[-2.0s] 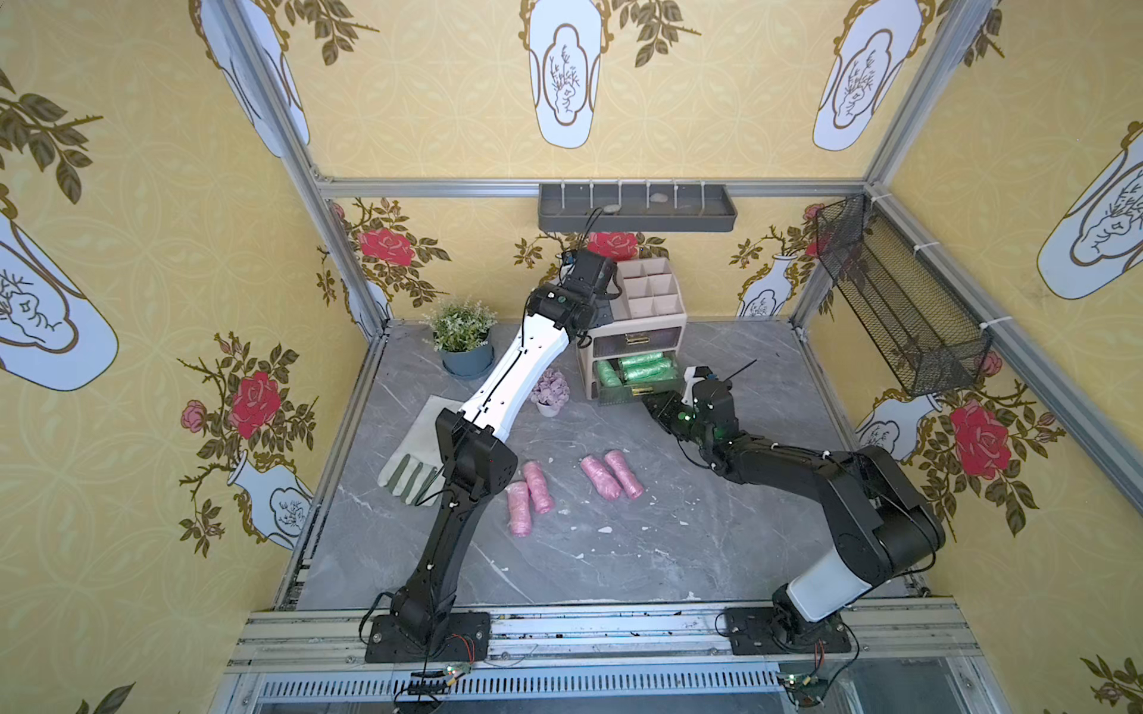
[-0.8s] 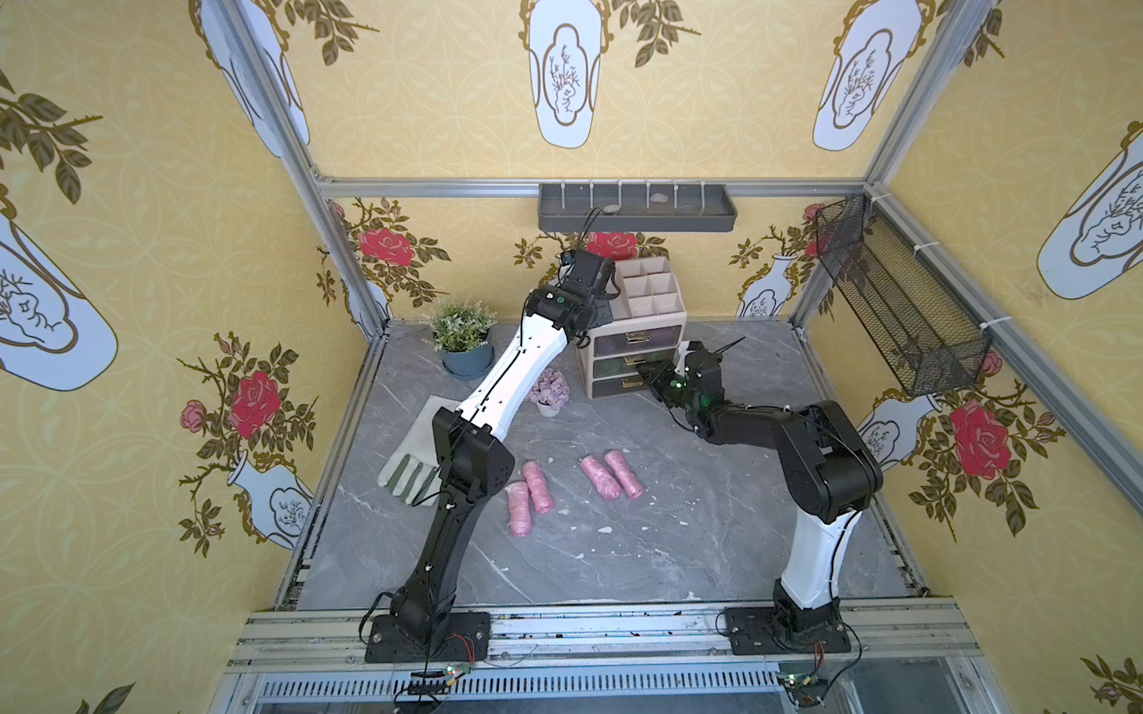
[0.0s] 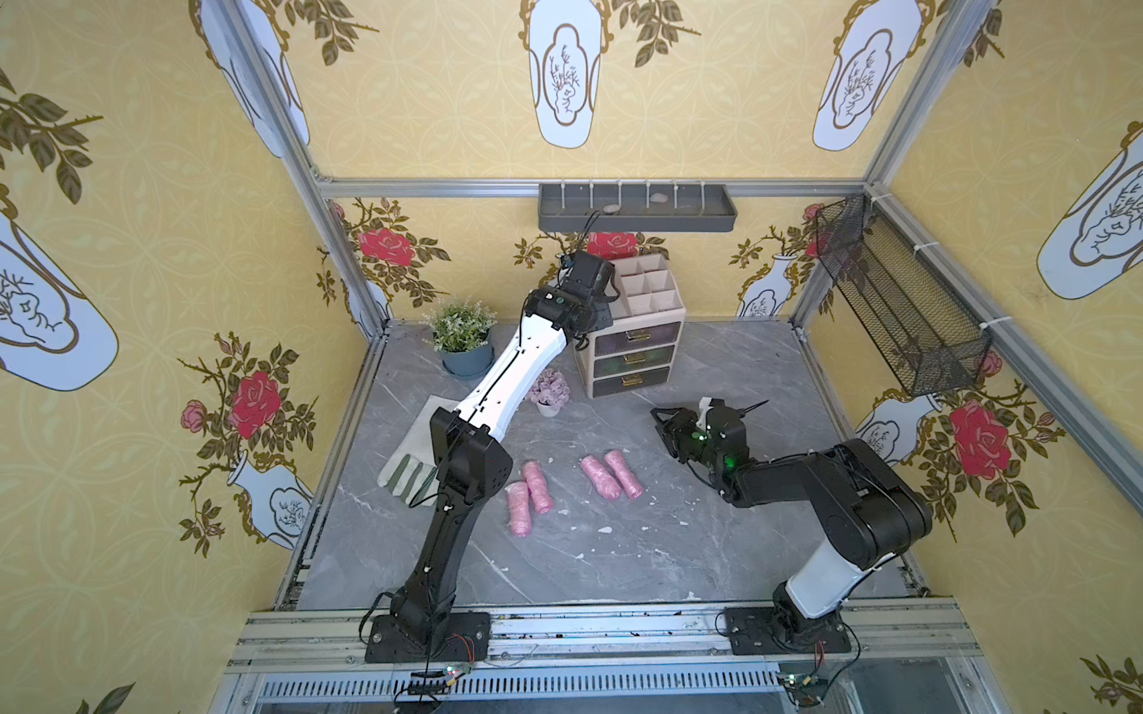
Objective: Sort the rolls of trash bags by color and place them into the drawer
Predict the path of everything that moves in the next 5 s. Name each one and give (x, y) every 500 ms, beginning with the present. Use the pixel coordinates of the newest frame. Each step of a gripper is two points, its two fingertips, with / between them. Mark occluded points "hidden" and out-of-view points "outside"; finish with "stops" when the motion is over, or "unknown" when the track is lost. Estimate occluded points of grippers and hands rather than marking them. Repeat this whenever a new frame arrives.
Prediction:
robot's right gripper: (652, 411)/(656, 424) (640, 398)/(639, 410) (641, 384)/(640, 394) (643, 377)/(642, 387) (638, 374)/(638, 382) stops

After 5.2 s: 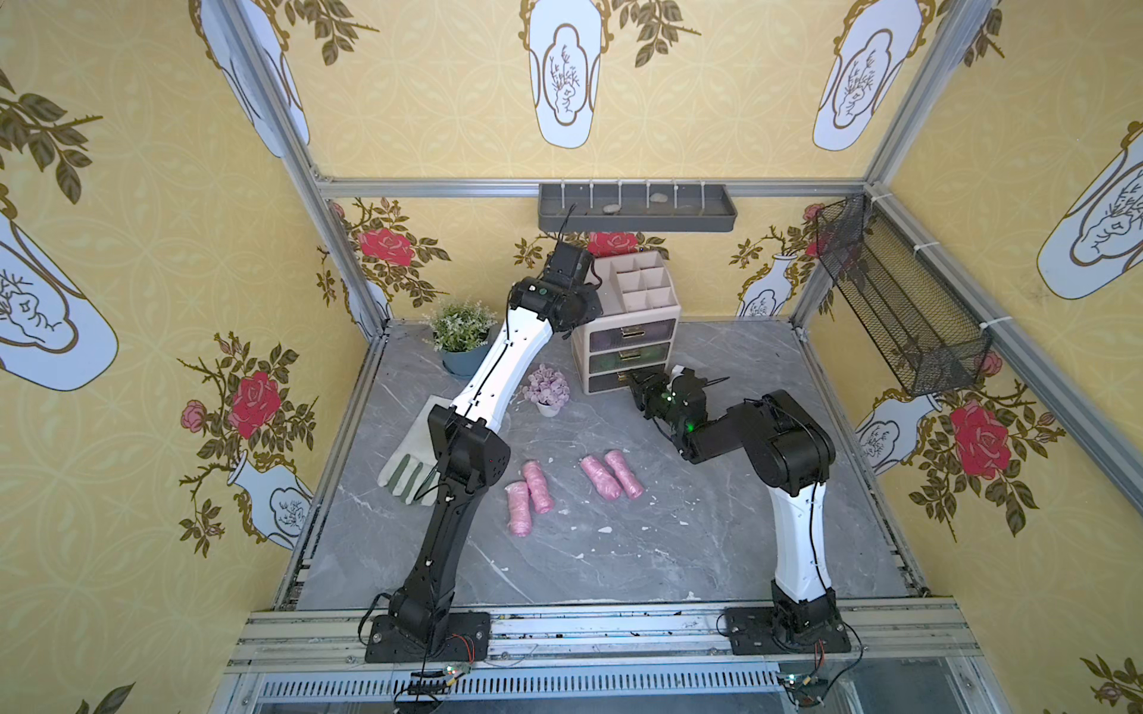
gray translucent drawer: (627, 373) (627, 373) (628, 374) (630, 379) (632, 387) (635, 396) stops
robot's right gripper: (631, 370)/(631, 378) (632, 371)/(632, 375) (632, 373)/(632, 375) (634, 383)/(634, 385) (636, 396)/(636, 399) (640, 414)/(640, 416) (645, 418)/(645, 420) (640, 419)/(640, 422) (643, 422)/(643, 425) (641, 423)/(642, 433) (648, 414)/(650, 428)

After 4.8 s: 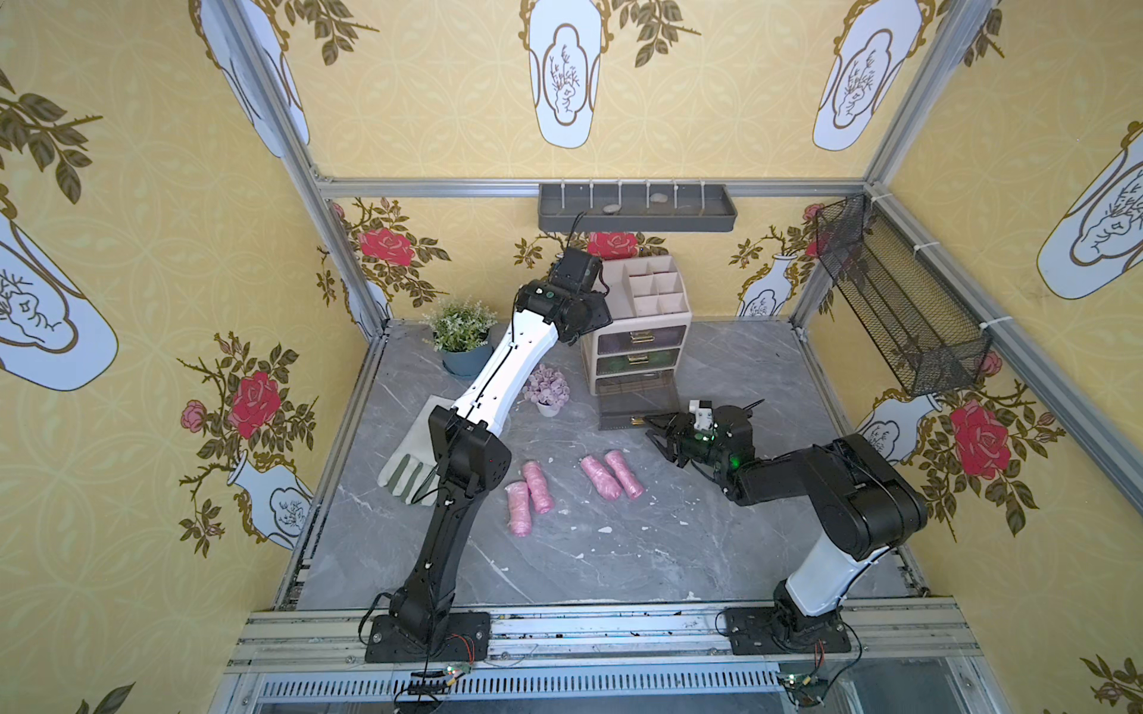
pink trash bag roll: (623, 473) (623, 473) (623, 473) (623, 473) (623, 473) (623, 473) (632, 471) (648, 447) (651, 414) (650, 391) (649, 386)
robot's left gripper: (577, 327)/(604, 315) (564, 318)/(599, 303) (499, 325)/(538, 311) (457, 385)/(495, 372) (451, 427)/(487, 417) stops
robot's right gripper: (645, 418)/(647, 431) (651, 410)/(655, 424) (643, 392)/(657, 404) (618, 453)/(635, 456) (614, 467)/(631, 469) (612, 472)/(630, 472) (621, 476)/(633, 476) (641, 450)/(648, 452) (655, 404)/(659, 410) (651, 387)/(652, 394) (650, 384)/(651, 391)

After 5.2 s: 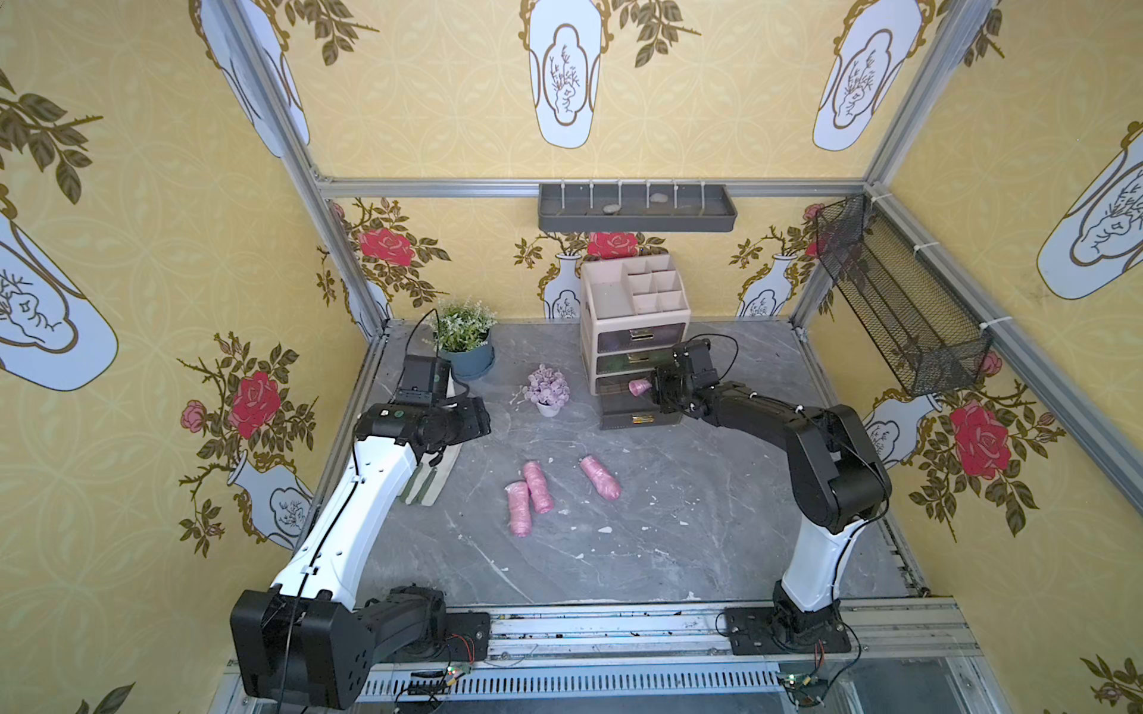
robot's left gripper: (454, 429)/(488, 418) (453, 429)/(488, 418) (453, 429)/(487, 418) (453, 429)/(487, 418) (453, 429)/(487, 417) (453, 434)/(486, 423) (484, 476)/(510, 469) (497, 511)/(524, 505) (506, 513)/(529, 509) stops
robot's right gripper: (649, 378)/(649, 386) (645, 374)/(646, 383) (644, 371)/(646, 385) (646, 370)/(648, 384) (645, 374)/(648, 390) (688, 385)/(696, 405) (743, 408)/(750, 429) (742, 417)/(750, 439) stops

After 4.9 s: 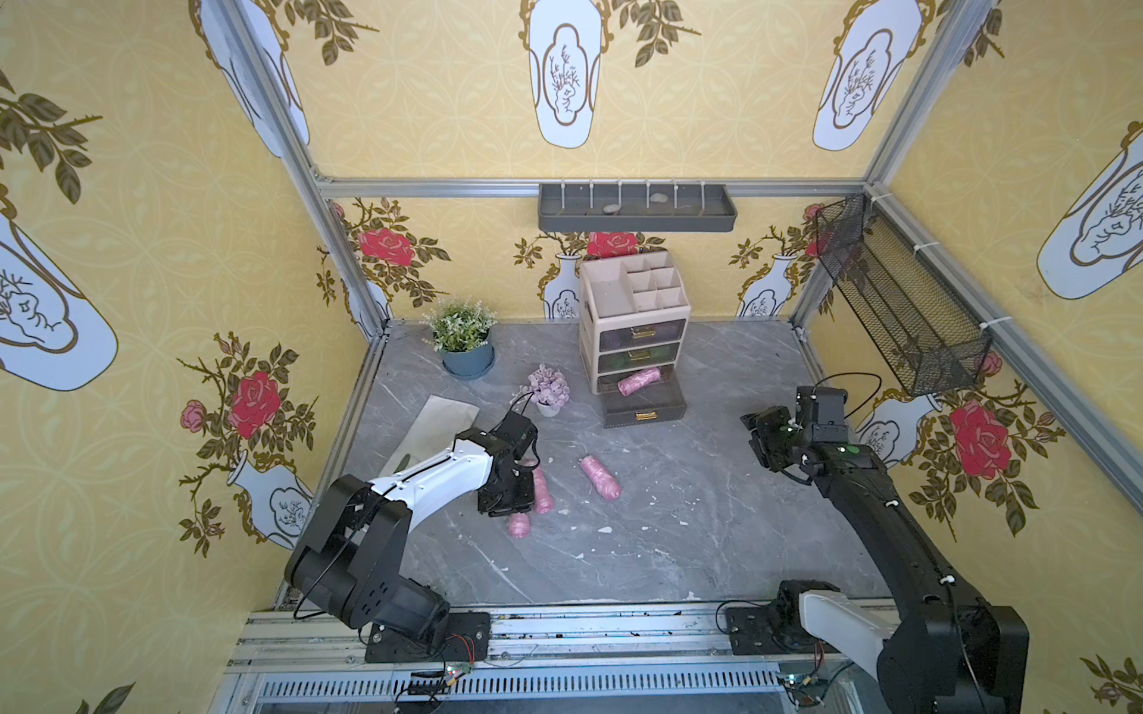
pink trash bag roll: (518, 509) (513, 496) (550, 416) hidden hidden hidden hidden hidden hidden (650, 393) (650, 393)
robot's left gripper: (511, 513)/(527, 510) (508, 497)/(521, 495) (552, 414)/(562, 417) (631, 379)/(639, 387) (654, 380)/(658, 387) (653, 380)/(656, 388) (651, 380)/(654, 389) (648, 381)/(652, 390) (646, 374)/(652, 387) (650, 366)/(656, 380) (661, 352)/(668, 370)

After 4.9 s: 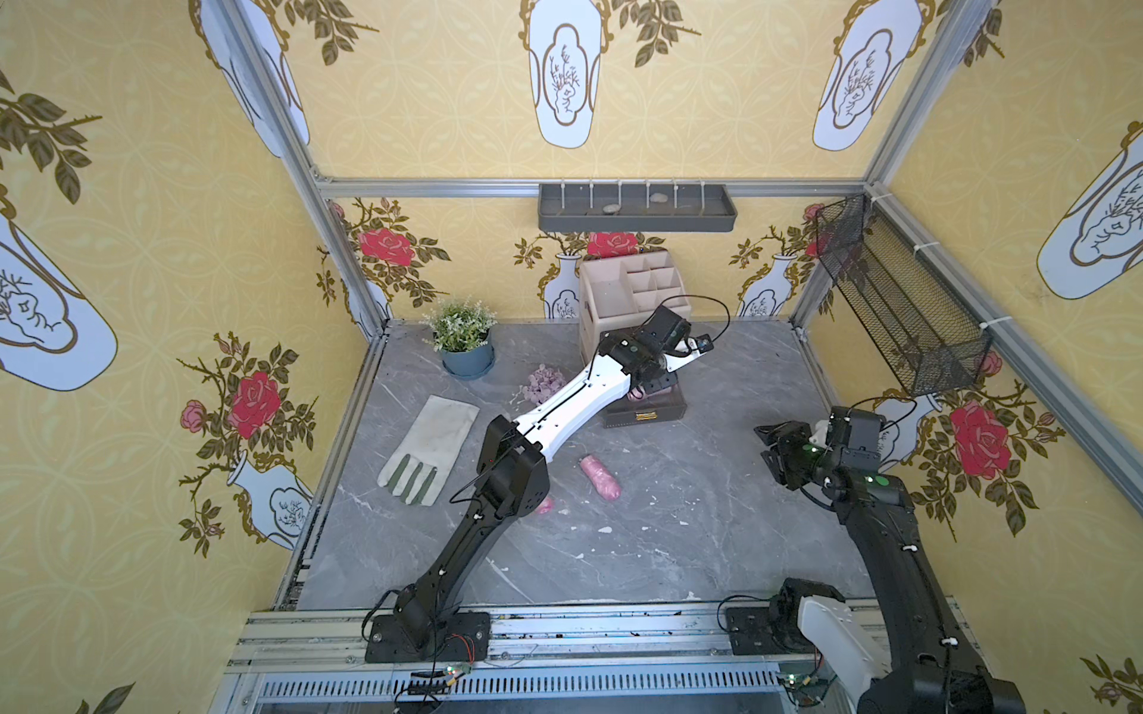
pink trash bag roll: (600, 477) (600, 477) (600, 477) (600, 477) (600, 477) (600, 477) (602, 478) (602, 478) (601, 474) (616, 462) (657, 438)
robot's left gripper: (657, 357)/(664, 373) (629, 335)/(644, 354) (518, 349)/(550, 368) (449, 409)/(483, 415) (449, 426)/(481, 428) stops
robot's right gripper: (756, 429)/(762, 450) (763, 420)/(769, 442) (719, 409)/(733, 425) (604, 425)/(628, 427) (574, 453)/(602, 449) (580, 478)/(606, 472) (588, 486)/(612, 479) (597, 481)/(611, 476) (600, 479)/(607, 476) (591, 455)/(597, 453) (641, 406)/(646, 407)

